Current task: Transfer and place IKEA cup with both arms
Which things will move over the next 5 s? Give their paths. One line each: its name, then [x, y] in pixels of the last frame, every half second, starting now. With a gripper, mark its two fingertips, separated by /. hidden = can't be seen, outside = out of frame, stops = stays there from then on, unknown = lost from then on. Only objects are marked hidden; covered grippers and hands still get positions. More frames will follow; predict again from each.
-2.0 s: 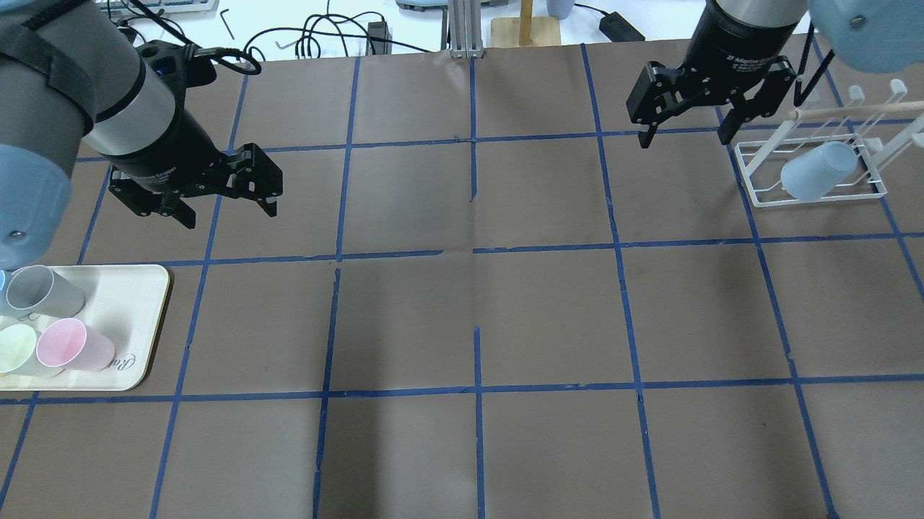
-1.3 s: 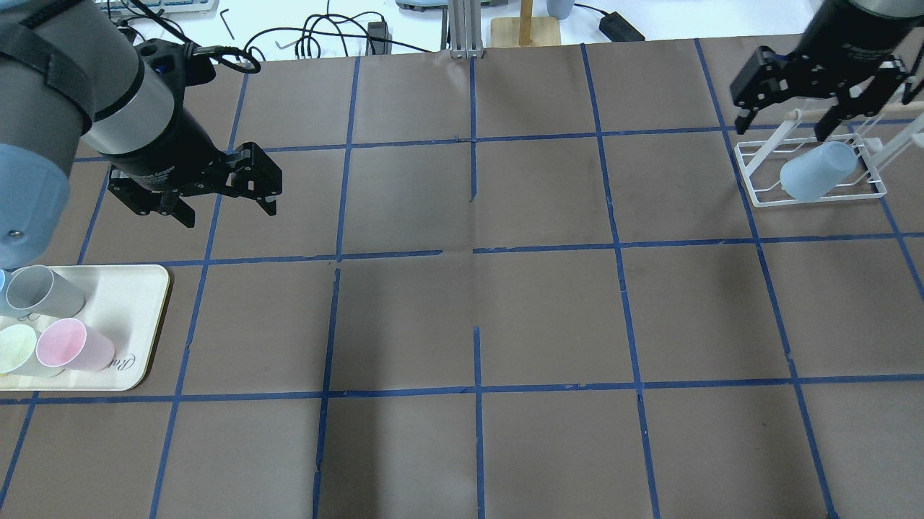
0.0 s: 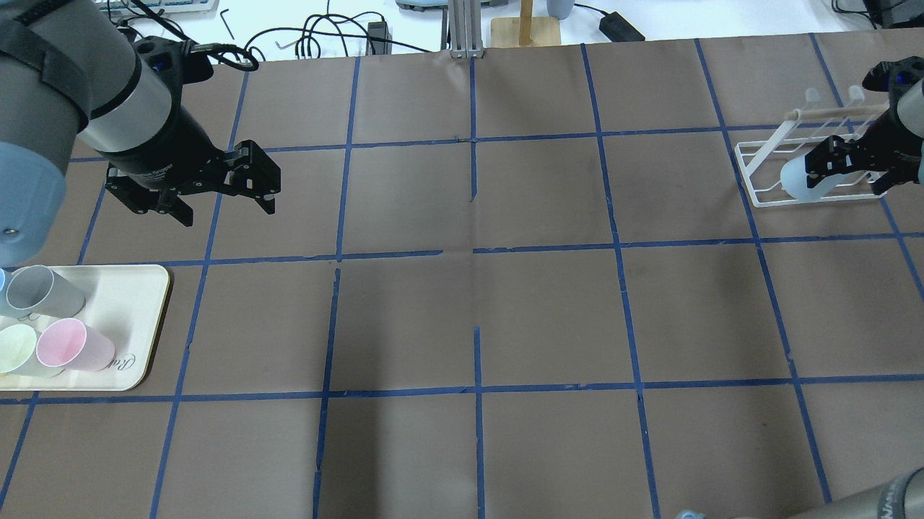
light blue cup: [819, 170] [819, 172] [819, 173] [824, 169] [842, 144] [866, 113] [798, 87] [681, 75] [609, 95] [538, 115] [487, 133]
robot's left gripper: [197, 219]/[270, 207] [226, 221]/[296, 205] [285, 213]/[346, 189] [380, 182]/[423, 133] [418, 172]/[422, 106] [423, 164]/[411, 93] [445, 171]/[437, 100] [450, 169]/[443, 96] [450, 163]/[442, 91] [437, 154]/[427, 82] [433, 142]/[418, 68]
robot's right gripper: [810, 183]/[871, 189] [799, 173]/[858, 179] [799, 167]/[857, 171] [803, 167]/[845, 171] [817, 135]/[859, 139] [848, 104]/[894, 109] [796, 76]/[840, 85] [646, 56]/[680, 69] [556, 90]/[578, 95] [527, 124]/[544, 118] [493, 142]/[508, 135]

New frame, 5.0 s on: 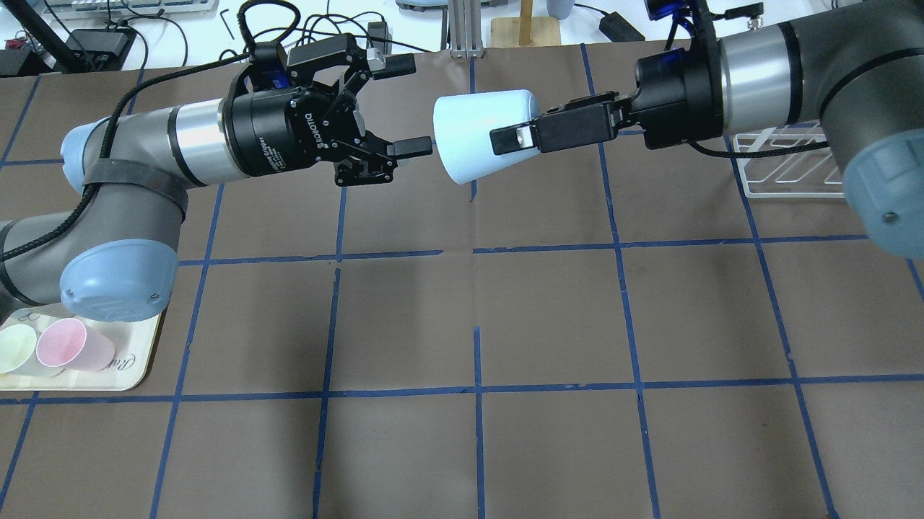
light blue cup: [485, 134] [476, 134] [477, 134] [494, 142] [478, 137] [453, 137] [405, 160] [340, 189] [241, 217] [142, 246] [66, 269]
robot's left gripper: [433, 142]/[418, 67] [443, 138]/[424, 57] [481, 152]/[466, 72] [498, 136]/[492, 100] [492, 120]/[490, 108] [452, 110]/[451, 104] [413, 139]/[414, 134] [366, 166]/[368, 162] [294, 213]/[297, 211] [153, 250]/[157, 249] [83, 273]/[87, 274]
robot's right gripper: [492, 143]/[507, 135] [484, 144]/[499, 135] [483, 144]/[498, 135] [489, 144]/[509, 131] [501, 145]/[522, 134] [543, 164]/[567, 151] [618, 212]/[652, 191] [716, 200]/[777, 183] [651, 168]/[724, 168] [642, 158]/[719, 158] [653, 160]/[731, 158]

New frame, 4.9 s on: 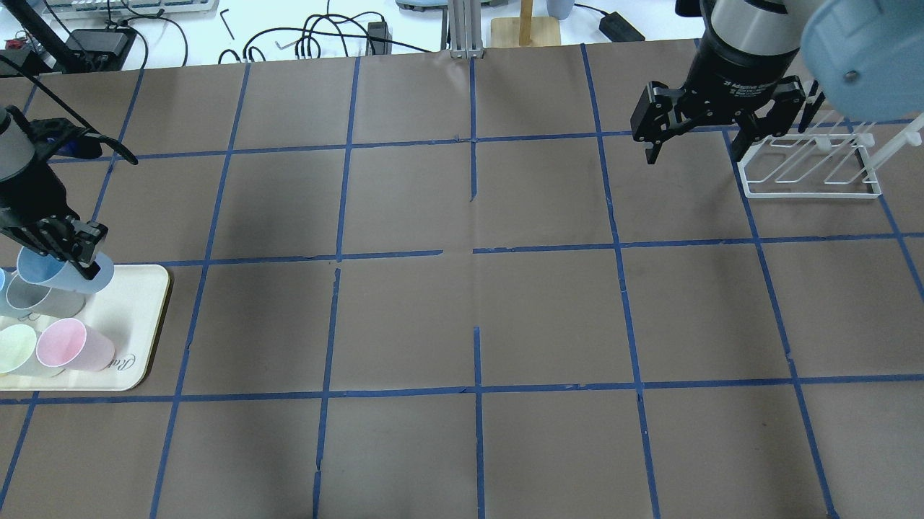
light blue cup: [65, 268] [70, 272] [74, 276] [81, 280] [93, 283] stops
robot's left gripper: [91, 272]/[95, 273] [85, 266]/[89, 267] [90, 280]/[94, 281] [98, 286]/[102, 287] [108, 287]/[112, 288] [90, 278]/[125, 285] [79, 219]/[133, 219] [126, 176]/[192, 174] [185, 210]/[258, 210] [188, 230]/[262, 230] [189, 227]/[263, 226]

